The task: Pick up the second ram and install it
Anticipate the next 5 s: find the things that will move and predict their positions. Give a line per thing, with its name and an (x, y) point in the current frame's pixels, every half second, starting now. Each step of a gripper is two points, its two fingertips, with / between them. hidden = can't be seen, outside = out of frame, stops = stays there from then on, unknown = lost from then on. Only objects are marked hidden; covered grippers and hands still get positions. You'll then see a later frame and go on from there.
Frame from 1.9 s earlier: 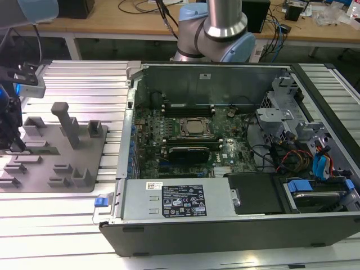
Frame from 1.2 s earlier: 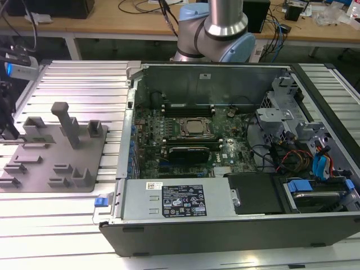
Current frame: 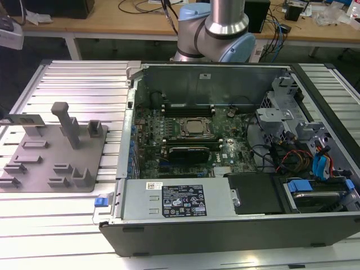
green RAM stick: (6, 120) (2, 112) (0, 104) (0, 97) (0, 92) (5, 91) (16, 91) (38, 91) (54, 90) (72, 90) (90, 90)
gripper: (5, 130)/(5, 130) (0, 122)/(0, 122) outside outside outside (0, 100)/(0, 100) (17, 100)/(17, 100) (34, 100)/(34, 100) (53, 100)/(53, 100) (68, 99)/(68, 99) (86, 99)/(86, 99)

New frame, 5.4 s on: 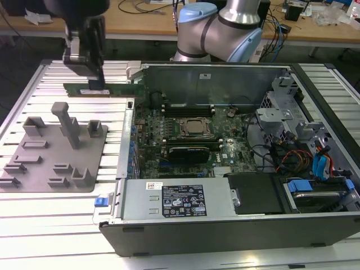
green RAM stick: (105, 90) (129, 90) (154, 91) (181, 92) (194, 92) (196, 91) (195, 95) (194, 98) (193, 100) (192, 103) (193, 106)
gripper: (99, 99)/(99, 99) (123, 99)/(123, 99) (149, 99)/(149, 99) (177, 99)/(177, 99) (191, 101)/(191, 101) (190, 98)/(190, 98) (188, 102)/(188, 102) (187, 104)/(187, 104) (187, 107)/(187, 107) (186, 109)/(186, 109) (186, 114)/(186, 114)

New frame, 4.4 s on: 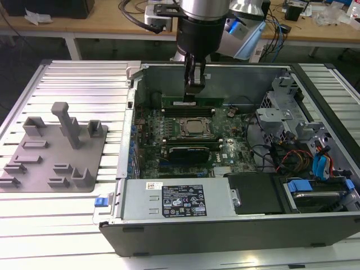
green RAM stick: (192, 102) (193, 105) (193, 108) (193, 110) (193, 113) (193, 116) (193, 118) (193, 119) (193, 120) (193, 120) (193, 123)
gripper: (186, 108)/(186, 108) (186, 113)/(186, 113) (186, 115)/(186, 115) (186, 117)/(186, 117) (187, 119)/(187, 119) (187, 121)/(187, 121) (188, 123)/(188, 123) (188, 125)/(188, 125) stops

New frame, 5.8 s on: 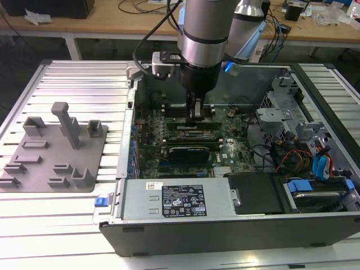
green RAM stick: (193, 127) (193, 129) (193, 131) (193, 132) (193, 133) (193, 134) (193, 135) stops
gripper: (188, 131)/(188, 131) (188, 134)/(188, 134) (188, 135)/(188, 135) (188, 137)/(188, 137) (187, 139)/(187, 139) (187, 139)/(187, 139) stops

